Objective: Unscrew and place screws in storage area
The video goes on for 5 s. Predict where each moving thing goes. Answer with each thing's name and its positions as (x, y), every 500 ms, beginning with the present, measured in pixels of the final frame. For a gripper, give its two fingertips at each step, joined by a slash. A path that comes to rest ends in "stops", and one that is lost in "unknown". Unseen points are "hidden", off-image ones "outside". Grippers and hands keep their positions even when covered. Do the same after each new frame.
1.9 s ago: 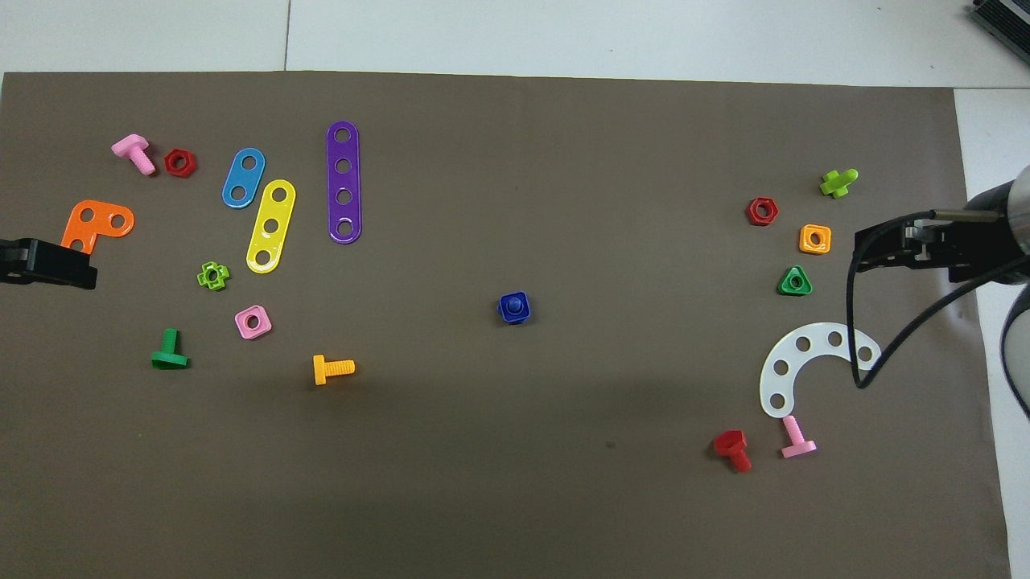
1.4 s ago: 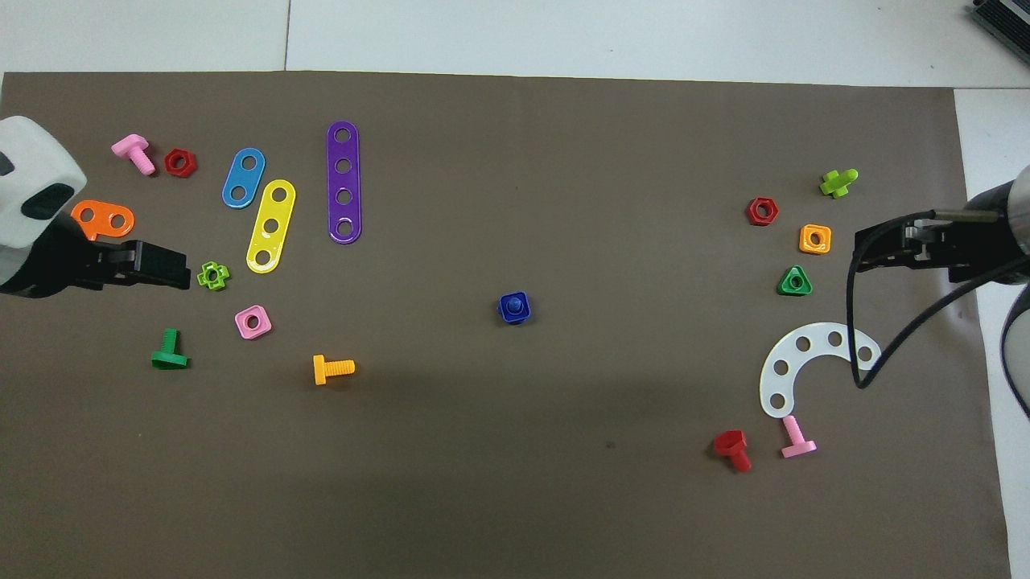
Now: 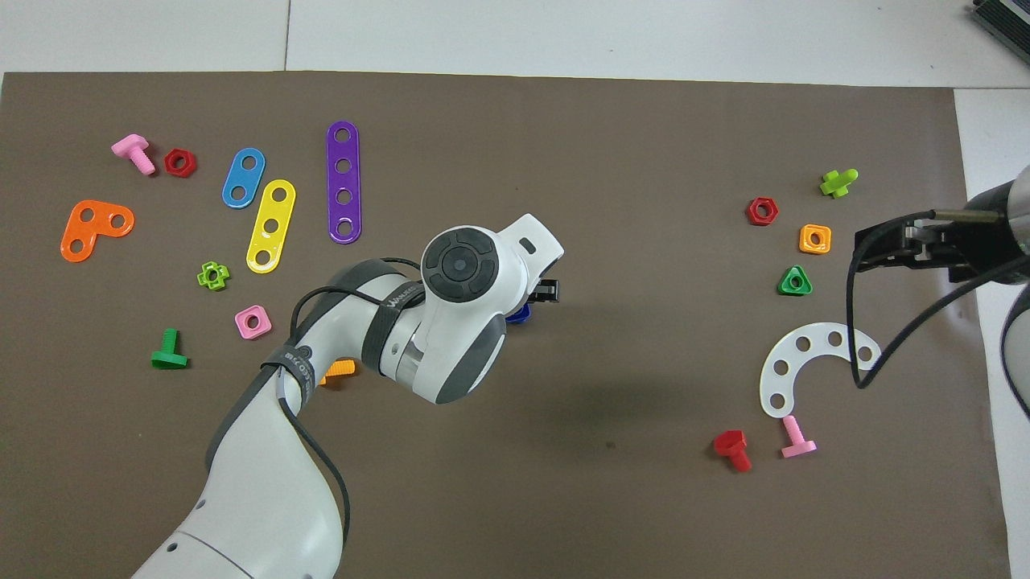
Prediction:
blue square nut: (513, 307) hidden hidden hidden (330, 265) (327, 281) (324, 294) stops
robot's left gripper: (541, 289)/(492, 288) (535, 305)/(497, 301) (528, 302)/(501, 300) (500, 267)/(470, 267) (375, 239)/(347, 237) (338, 291)/(311, 288) (304, 280)/(249, 275) (179, 273)/(116, 267) (116, 258)/(41, 252) (66, 231)/outside (75, 221)/outside
robot's right gripper: (952, 269)/(860, 261) (952, 269)/(860, 261) (952, 269)/(860, 261) (952, 269)/(860, 261) (952, 269)/(860, 261) (937, 262)/(847, 255) (785, 252)/(708, 246) (637, 254)/(573, 247) (573, 269)/(516, 265) (539, 270)/(491, 267) (529, 283)/(489, 282)

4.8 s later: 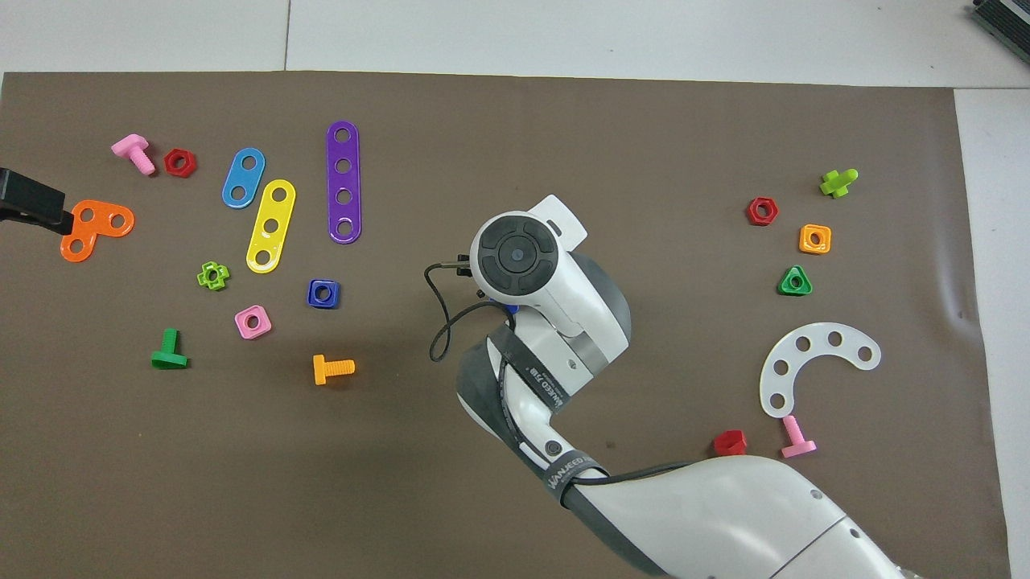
blue triangle-head screw: (505, 299) hidden hidden hidden hidden (685, 289) (707, 290) (719, 291) stops
robot's right gripper: (534, 276)/(488, 275) (529, 288)/(492, 286) (527, 291)/(495, 290) (521, 285)/(509, 284) (643, 271)/(632, 270) (710, 279)/(698, 279) (734, 281)/(722, 280) (761, 278)/(712, 275) (823, 251)/(755, 244) (889, 227)/(809, 213) (946, 252)/(854, 235)

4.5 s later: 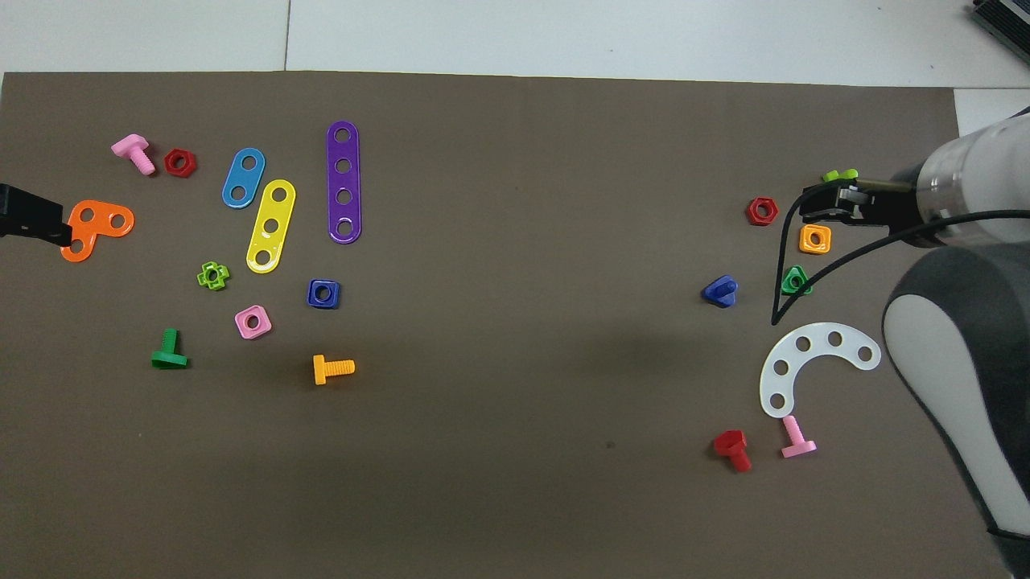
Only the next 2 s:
robot's right gripper: (889, 227)/(809, 213) (946, 252)/(854, 234) (946, 276)/(853, 261) (939, 277)/(848, 263) (936, 276)/(845, 267)

